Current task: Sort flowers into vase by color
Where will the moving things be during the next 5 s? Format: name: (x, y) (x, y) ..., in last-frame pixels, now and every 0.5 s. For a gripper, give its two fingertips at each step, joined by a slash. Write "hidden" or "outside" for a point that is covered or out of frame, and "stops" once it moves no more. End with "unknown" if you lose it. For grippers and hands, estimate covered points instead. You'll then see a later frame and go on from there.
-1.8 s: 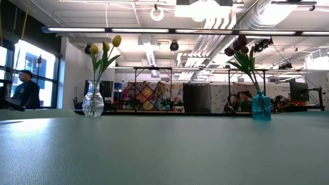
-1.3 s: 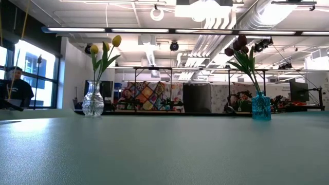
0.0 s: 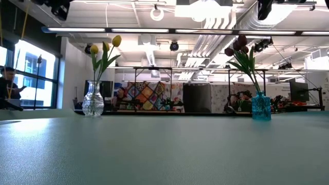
robot's left gripper: outside (79, 16)/(79, 16) (75, 7)/(75, 7) (72, 20)/(72, 20) (77, 34)/(77, 34) (78, 43)/(78, 43) (84, 50)/(84, 50) (88, 50)/(88, 50) (90, 48)/(90, 48) (87, 46)/(87, 46) (88, 50)/(88, 50)
robot's right gripper: outside outside (249, 2)/(249, 2) (260, 19)/(260, 19) (262, 22)/(262, 22) (263, 23)/(263, 23) (262, 26)/(262, 26) (264, 35)/(264, 35) (259, 36)/(259, 36) stops

